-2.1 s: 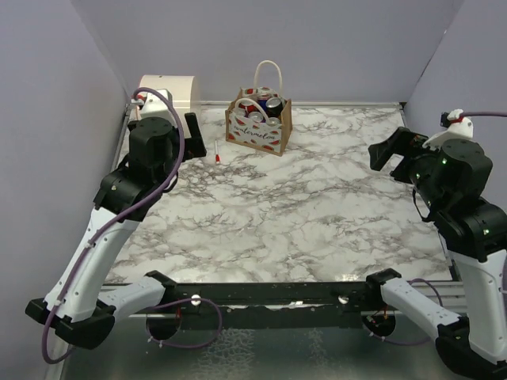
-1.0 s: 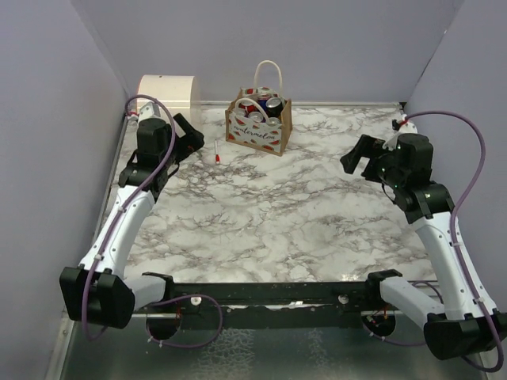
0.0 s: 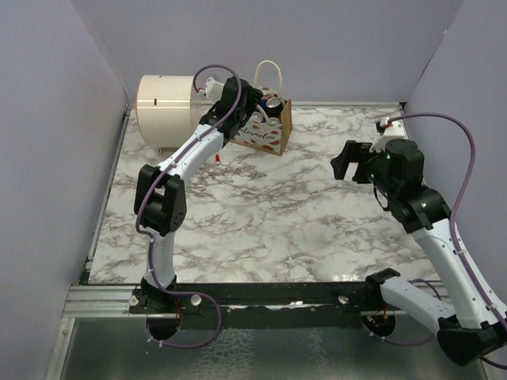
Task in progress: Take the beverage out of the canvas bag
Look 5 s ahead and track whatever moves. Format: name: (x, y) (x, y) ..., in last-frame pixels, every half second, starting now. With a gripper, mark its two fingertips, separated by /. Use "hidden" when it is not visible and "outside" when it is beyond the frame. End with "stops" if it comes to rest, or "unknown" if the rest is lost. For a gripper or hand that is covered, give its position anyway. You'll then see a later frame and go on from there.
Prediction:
watermelon print canvas bag: (258, 124) (258, 124) (260, 127) (262, 153) (255, 187) (250, 197) (251, 203) (261, 211) stops
black and yellow can: (273, 118) (273, 118) (273, 118) (274, 147) (271, 183) (267, 198) (267, 207) (271, 226) stops
blue and silver can: (264, 107) (264, 107) (265, 108) (269, 135) (269, 172) (265, 185) (263, 195) (271, 212) stops
red can: hidden hidden (249, 112) (252, 138) (250, 169) (248, 181) (251, 184) (272, 199) (272, 199) (272, 199) hidden
purple can: hidden hidden hidden (240, 148) (232, 176) (228, 184) (231, 184) (253, 190) stops
purple can: (256, 127) hidden (257, 129) (255, 156) (246, 188) (240, 199) (241, 201) (253, 207) stops
silver-topped reddish can: (272, 132) (272, 132) (271, 135) (269, 165) (258, 202) (250, 213) (246, 217) (251, 225) stops
robot's left gripper: (246, 109)/(257, 91) (259, 118)/(261, 115) (264, 141)/(266, 139) (256, 171)/(258, 170) (236, 206)/(238, 206) (222, 211)/(224, 211) (221, 200)/(223, 200) (236, 195)/(237, 195) stops
robot's right gripper: (333, 160)/(364, 160) (332, 161)/(363, 161) (326, 163)/(356, 163) (310, 163)/(337, 163) (284, 168)/(303, 167) (268, 150)/(276, 150) (276, 172)/(276, 172) (284, 195)/(285, 195) (288, 167)/(314, 166) (254, 168)/(280, 160) (257, 209)/(279, 201)

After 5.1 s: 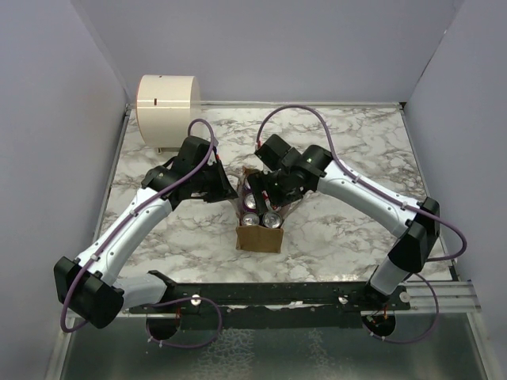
black and yellow can: (271, 226) (271, 226) (271, 226) (271, 226) (271, 224) (269, 217) (265, 203) hidden (337, 180) (338, 176) (343, 175)
robot's right gripper: (258, 213)/(280, 205) (261, 224)/(283, 216) (260, 227)/(280, 220) (261, 229)/(277, 223) (261, 225)/(277, 219) (262, 215)/(279, 208) (256, 194)/(274, 187) (286, 161)/(306, 154) (328, 162)/(347, 159) (332, 166)/(349, 166) (340, 163)/(356, 165)

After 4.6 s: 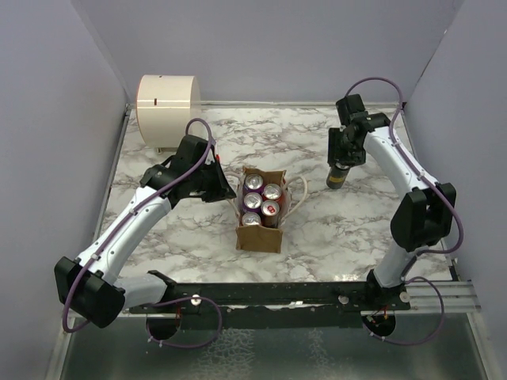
robot's right gripper: (333, 165)/(350, 165) (340, 164)/(356, 165) (339, 165)/(355, 167) (334, 164)/(356, 165) (331, 150)/(357, 152) (251, 197)/(274, 183) (256, 219)/(280, 207) (261, 214)/(283, 206) (262, 214)/(282, 206) (262, 217)/(279, 209) (263, 217)/(277, 210)

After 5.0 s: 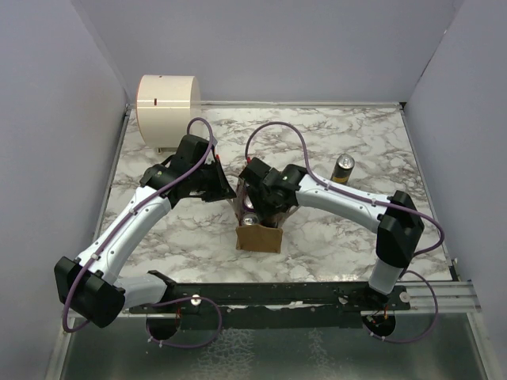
blue and silver can: hidden (261, 177) (286, 156) hidden (333, 198) (340, 198) (343, 196) (341, 194) stops
robot's right gripper: (262, 215)/(277, 209) (259, 189)/(275, 182) (278, 156)/(297, 149) (318, 155)/(339, 151) (329, 191)/(346, 191) (339, 193)/(355, 197) (338, 189)/(354, 192) (337, 188)/(352, 190) (333, 187)/(355, 190) (331, 178)/(357, 180) (321, 159)/(345, 156)

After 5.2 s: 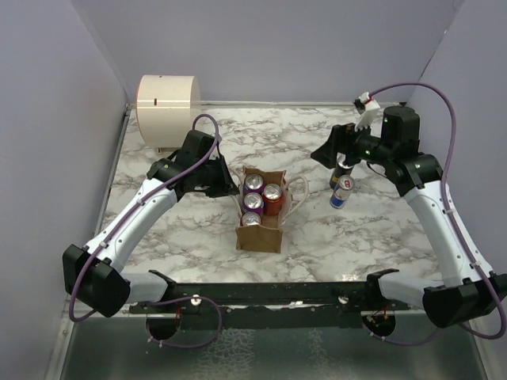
red can: (272, 199) (272, 199) (272, 199) (272, 199) (272, 199) (272, 199) (272, 199) (272, 198) (271, 196) (269, 191) (265, 178)
robot's right gripper: (311, 155)/(332, 148) (252, 191)/(265, 169) (261, 208)/(271, 181) (271, 211)/(278, 184) (269, 209)/(275, 182) (268, 210)/(274, 184) (267, 210)/(272, 189) (268, 208)/(273, 189) (268, 204)/(276, 186) (259, 193)/(274, 180) (253, 174)/(271, 163)

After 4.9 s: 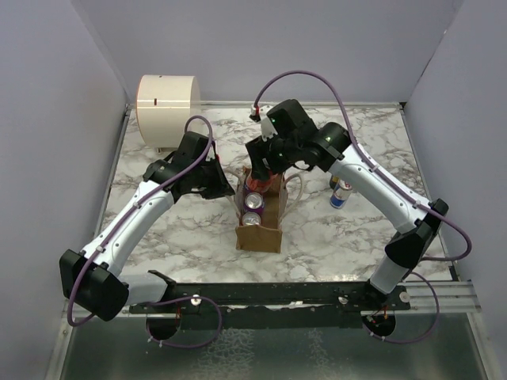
red can: (261, 178) (302, 177) (328, 190) (344, 221) (346, 233) hidden hidden hidden (345, 216) stops
robot's right gripper: (253, 176)/(270, 165) (287, 164)/(308, 155) (324, 183)/(347, 179) (341, 211)/(364, 218) (342, 226)/(361, 237) (338, 220)/(357, 230) (339, 210)/(357, 220) (336, 209)/(362, 223) (337, 185)/(368, 195) (281, 138)/(310, 136) (245, 190)/(269, 184)

